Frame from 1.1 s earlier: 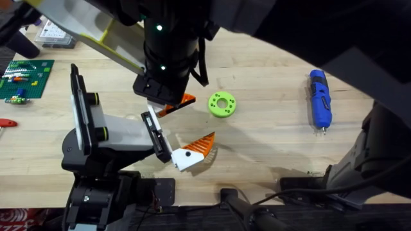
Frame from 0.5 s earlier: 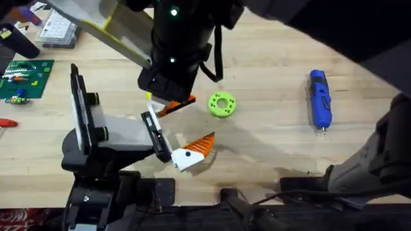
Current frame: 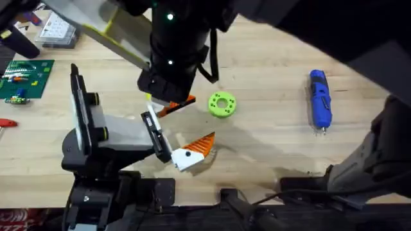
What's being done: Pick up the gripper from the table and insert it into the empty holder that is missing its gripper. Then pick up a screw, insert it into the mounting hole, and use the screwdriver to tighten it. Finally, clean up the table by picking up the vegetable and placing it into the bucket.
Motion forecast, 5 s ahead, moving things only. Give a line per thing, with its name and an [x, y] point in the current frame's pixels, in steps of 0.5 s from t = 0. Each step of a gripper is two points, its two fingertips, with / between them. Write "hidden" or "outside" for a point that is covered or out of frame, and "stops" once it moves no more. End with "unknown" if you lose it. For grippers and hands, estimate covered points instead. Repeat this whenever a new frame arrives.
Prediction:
right gripper: [165, 106]/[169, 93] [164, 107]/[168, 94] [164, 107]/[168, 94] [164, 108]/[168, 95] [164, 108]/[168, 96] [164, 109]/[168, 96] [164, 109]/[168, 96] [163, 111]/[169, 94] [162, 117]/[171, 87] [161, 119]/[172, 84] [161, 119]/[173, 83]

